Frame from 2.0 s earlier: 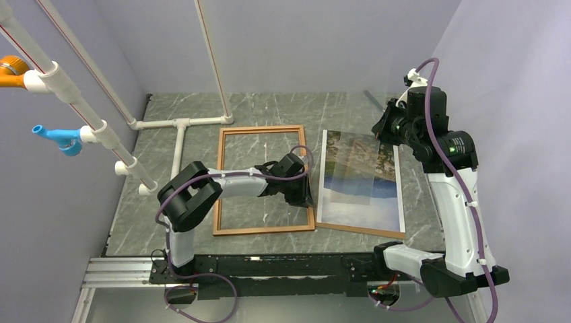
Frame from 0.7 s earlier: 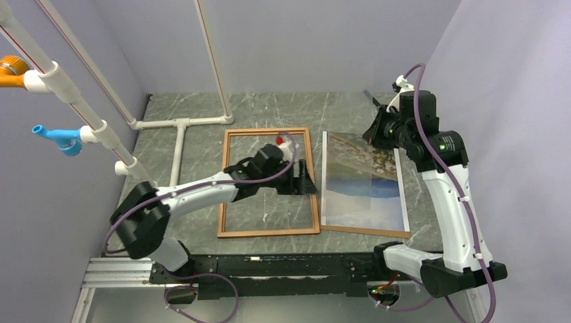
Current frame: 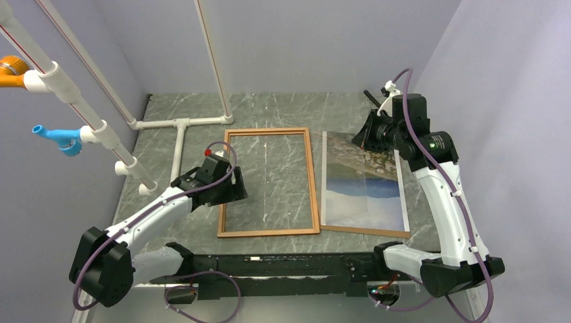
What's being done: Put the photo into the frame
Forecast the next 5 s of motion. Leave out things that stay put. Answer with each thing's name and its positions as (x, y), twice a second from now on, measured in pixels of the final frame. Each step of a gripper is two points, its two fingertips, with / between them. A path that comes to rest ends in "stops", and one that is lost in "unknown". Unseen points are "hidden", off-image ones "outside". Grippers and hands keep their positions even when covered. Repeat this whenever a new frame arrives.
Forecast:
clear plastic sheet: (342, 150) (340, 150) (339, 149) (334, 147) (331, 147) (330, 151) (329, 162) (330, 177) (325, 170) (320, 166) (316, 163)
robot's left gripper: (225, 200)/(246, 195) (214, 209)/(232, 205) (219, 211)/(228, 210) (225, 211)/(226, 211) (227, 215)/(229, 214) (225, 218)/(243, 215) (227, 213)/(248, 208) (231, 208)/(252, 204) (233, 171)/(256, 165) (223, 192)/(246, 186) (221, 202)/(239, 198)
robot's right gripper: (354, 140)/(354, 141) (350, 140)/(351, 140) (350, 140)/(350, 140) (338, 133)/(339, 133) (335, 132)/(336, 132) (334, 135)/(334, 135) (335, 153)/(335, 153) (336, 171)/(336, 171) (329, 162)/(329, 162) (323, 157)/(324, 157) (320, 154)/(320, 154)

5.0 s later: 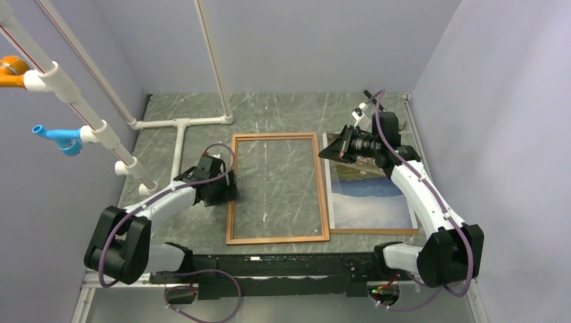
clear plastic sheet: (316, 163) (315, 162) (313, 161) (312, 161) (304, 164) (298, 165) (293, 166) (291, 167) (289, 167) (287, 171) (285, 173)
robot's left gripper: (221, 202)/(239, 198) (230, 200)/(235, 199) (228, 206)/(233, 204) (222, 204)/(240, 199) (214, 208)/(230, 203) stops
robot's right gripper: (320, 154)/(320, 154) (319, 152)/(319, 152) (318, 149)/(318, 149) (317, 148)/(317, 148) (308, 153)/(308, 154) (302, 153)/(302, 153) (298, 154)/(299, 154) (296, 154)/(296, 154) (295, 155)/(295, 155) (296, 160)/(297, 160) (297, 160)/(297, 160)

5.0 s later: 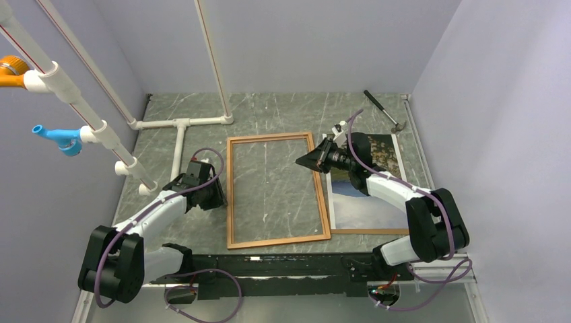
clear plastic sheet: (285, 173) (285, 173) (283, 173) (282, 173) (282, 174) (282, 177) (282, 178) (281, 179) (281, 180) (280, 181) (278, 184)

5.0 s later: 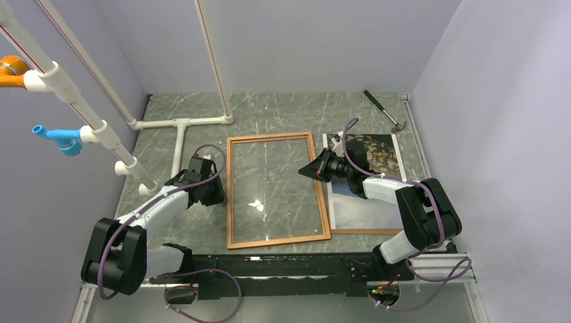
wooden picture frame: (275, 189) (275, 189) (275, 189) (275, 189) (275, 189) (275, 189) (275, 189) (275, 189) (275, 189) (267, 189) (261, 188)
clear plastic sheet: (277, 184) (276, 186) (275, 187) (275, 188) (275, 188) (275, 188) (275, 189) (275, 189) (275, 189) (267, 189) (261, 188)
robot's left gripper: (221, 202)/(226, 200) (221, 202)/(226, 200) (222, 201)/(226, 200) (222, 201)/(226, 200) (222, 201)/(226, 200) (222, 201)/(226, 200) (221, 201)/(226, 200) (214, 204)/(229, 200) (219, 180)/(239, 179) stops
robot's right gripper: (298, 171)/(298, 172) (294, 177)/(300, 182) (291, 177)/(301, 184) (291, 178)/(305, 185) (292, 183)/(311, 190) (293, 185)/(314, 190) (295, 184)/(318, 186) (304, 185)/(328, 187) (299, 188)/(322, 191) (285, 190)/(308, 192) (275, 110)/(296, 117)

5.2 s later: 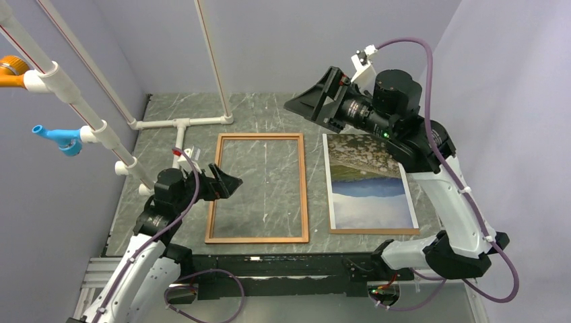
landscape photo: (368, 180) (368, 180) (368, 180) (368, 180) (368, 180) (368, 180) (368, 180) (368, 180) (368, 180) (360, 175) (350, 169)
brown backing board: (369, 184) (369, 184) (369, 184) (369, 184) (369, 184) (369, 184) (369, 184) (369, 184) (369, 184) (361, 178) (351, 172)
robot's left gripper: (222, 181)/(241, 180) (222, 178)/(241, 176) (223, 178)/(241, 176) (223, 178)/(241, 176) (240, 181)/(258, 181) (291, 177)/(310, 178) (317, 189)/(338, 189) (315, 198)/(337, 198) (319, 198)/(341, 198) (324, 197)/(345, 197) (324, 188)/(342, 186)
robot's right gripper: (286, 103)/(305, 114) (329, 82)/(345, 102) (321, 98)/(334, 116) (327, 101)/(336, 114) (328, 118)/(343, 125) (343, 137)/(363, 151) (384, 167)/(403, 187) (398, 184)/(413, 206) (404, 198)/(416, 221) (399, 197)/(413, 219) (389, 194)/(404, 215)

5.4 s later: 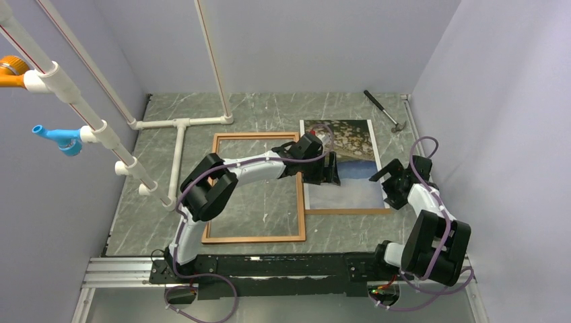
landscape photo: (342, 164) (341, 164) (339, 162) (337, 161) (334, 159) (332, 157) (333, 156) (335, 156) (334, 150) (331, 140) (328, 130)
robot's left gripper: (321, 184)/(339, 184) (305, 187)/(325, 189) (305, 187)/(324, 189) (305, 187)/(324, 190) (306, 187)/(324, 190) (306, 188)/(324, 190) (307, 188)/(324, 190) (310, 188)/(327, 190) (305, 188)/(327, 192) (297, 158)/(319, 163) (254, 151)/(280, 152)
robot's right gripper: (371, 180)/(385, 200) (376, 185)/(394, 204) (370, 187)/(384, 205) (361, 180)/(371, 198) (368, 178)/(376, 197) (369, 173)/(372, 190) (367, 171)/(368, 183) (363, 180)/(363, 181) (366, 175)/(366, 175) (381, 146)/(381, 146) (356, 114)/(356, 114)

